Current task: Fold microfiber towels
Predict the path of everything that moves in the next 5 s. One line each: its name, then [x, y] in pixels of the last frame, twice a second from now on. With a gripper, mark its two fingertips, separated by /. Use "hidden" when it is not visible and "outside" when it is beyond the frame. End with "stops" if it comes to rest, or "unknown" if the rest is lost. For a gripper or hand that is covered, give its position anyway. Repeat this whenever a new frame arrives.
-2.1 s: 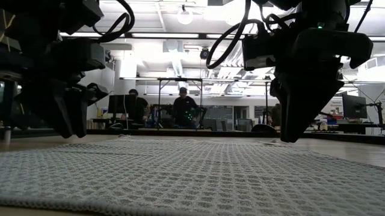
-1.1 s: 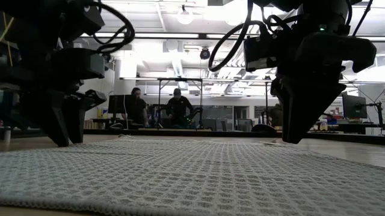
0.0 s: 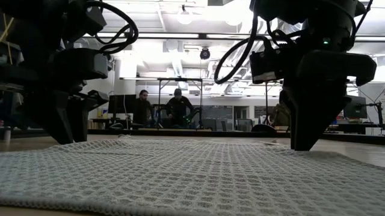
robot's left gripper: [80, 137]/[68, 138] [76, 139]/[64, 140] [70, 140]/[69, 140] [70, 140]/[69, 140] [70, 140]/[63, 140] [77, 133]/[62, 133] [82, 128]/[67, 129] [92, 125]/[78, 127] [92, 131]/[79, 133] [95, 136]/[84, 136] [86, 137]/[85, 137]
robot's right gripper: [301, 154]/[297, 153] [307, 155]/[304, 154] [305, 155]/[304, 155] [293, 151]/[293, 151] [301, 154]/[300, 154] [298, 153]/[297, 153] [291, 150]/[291, 150] stops

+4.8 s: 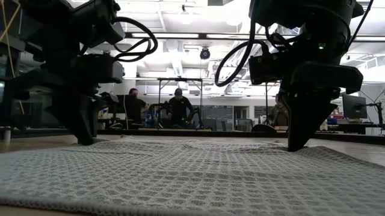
grey waffle-weave towel: [194, 167] [194, 166] [194, 160] [189, 150] [185, 138] [183, 125] [181, 113] [181, 101] [184, 84] [183, 82] [180, 93]
robot's left gripper: [88, 137]/[86, 137] [84, 135]/[83, 135] [84, 124]/[84, 124] [88, 97]/[88, 97] [92, 90]/[92, 90] [103, 63]/[103, 63] [109, 47]/[109, 47] [113, 42]/[113, 42] [119, 25]/[119, 25] [109, 30]/[109, 30] [112, 37]/[112, 37]
robot's right gripper: [292, 152]/[292, 151] [287, 150]/[287, 150] [272, 122]/[272, 122] [271, 114]/[271, 114] [262, 99]/[262, 99] [255, 66]/[255, 66] [252, 60]/[252, 60] [250, 51]/[250, 51] [244, 25]/[244, 25] [253, 34]/[253, 34] [250, 43]/[250, 43]

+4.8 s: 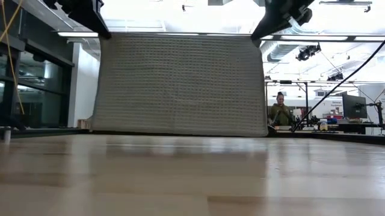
grey waffle-weave towel: [181, 86] [178, 103] [176, 122] [173, 137] [172, 140] [172, 140] [172, 141] [172, 143] [173, 144] stops
robot's left gripper: [111, 30]/[111, 30] [111, 62]/[111, 62] [87, 77]/[87, 77] [68, 108]/[68, 108] [57, 110]/[57, 110] [50, 106]/[49, 106] [40, 106]/[37, 105] [40, 106]/[36, 105] [49, 108]/[29, 103] [51, 108]/[29, 103] [65, 112]/[49, 112]
robot's right gripper: [253, 40]/[253, 40] [244, 47]/[244, 47] [255, 93]/[255, 93] [268, 117]/[267, 117] [280, 118]/[280, 118] [292, 122]/[292, 122] [295, 121]/[295, 121] [297, 120]/[297, 120] [301, 121]/[301, 121] [309, 120]/[301, 123] [282, 118]/[279, 121]

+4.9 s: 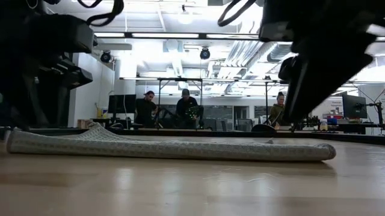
grey waffle-weave towel: [174, 147] [174, 147] [174, 147] [174, 147] [174, 147] [174, 147] [173, 147] [166, 148] [157, 147] [159, 148] [161, 148]
robot's left gripper: [59, 111]/[40, 108] [71, 111]/[56, 113] [71, 111]/[56, 112] [73, 110]/[62, 112] [66, 114]/[66, 114] [81, 123]/[81, 123] [84, 136]/[83, 136] [65, 136]/[65, 136] [83, 129]/[83, 129] [109, 143]/[109, 143] [122, 143]/[122, 143]
robot's right gripper: [291, 118]/[284, 121] [257, 118]/[263, 122] [251, 118]/[257, 123] [253, 120]/[253, 120] [261, 127]/[261, 127] [271, 150]/[271, 150] [270, 151]/[270, 151] [263, 149]/[263, 149] [248, 145]/[248, 145] [228, 138]/[228, 138] [230, 140]/[230, 140]

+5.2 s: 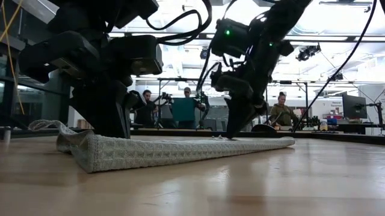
grey waffle-weave towel: [161, 148] [161, 148] [161, 148] [159, 149] [160, 151] [160, 152] [167, 153] [177, 154] [187, 154] [195, 154] [195, 154]
robot's left gripper: [121, 143]/[121, 143] [120, 144]/[120, 144] [115, 144]/[115, 144] [114, 144]/[114, 144] [128, 154]/[128, 154] [146, 150]/[146, 150] [164, 143]/[164, 143] [208, 140]/[208, 140] [210, 140]/[210, 140] [226, 113]/[226, 113] [207, 106]/[207, 106]
robot's right gripper: [228, 137]/[228, 137] [247, 119]/[247, 119] [253, 134]/[253, 134] [247, 142]/[247, 142] [232, 141]/[232, 141] [219, 145]/[219, 145] [216, 142]/[216, 142] [210, 139]/[210, 139] [201, 131]/[201, 131] [200, 130]/[200, 130] [203, 97]/[203, 97]

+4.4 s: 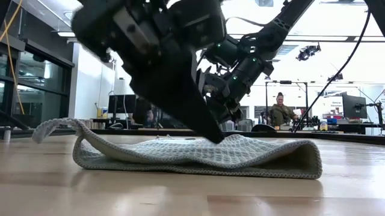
robot's left gripper: [221, 119]/[221, 119] [217, 103]/[217, 103] [172, 98]/[172, 98] [144, 94]/[144, 94] [148, 88]/[148, 88] [151, 92]/[151, 92] [159, 98]/[158, 92] [167, 109]/[167, 101] [166, 120]/[167, 114] [168, 128]/[171, 122] [169, 129]/[172, 124]
robot's right gripper: [200, 130]/[200, 130] [199, 103]/[199, 103] [225, 100]/[225, 100] [231, 105]/[231, 105] [229, 104]/[229, 104] stops

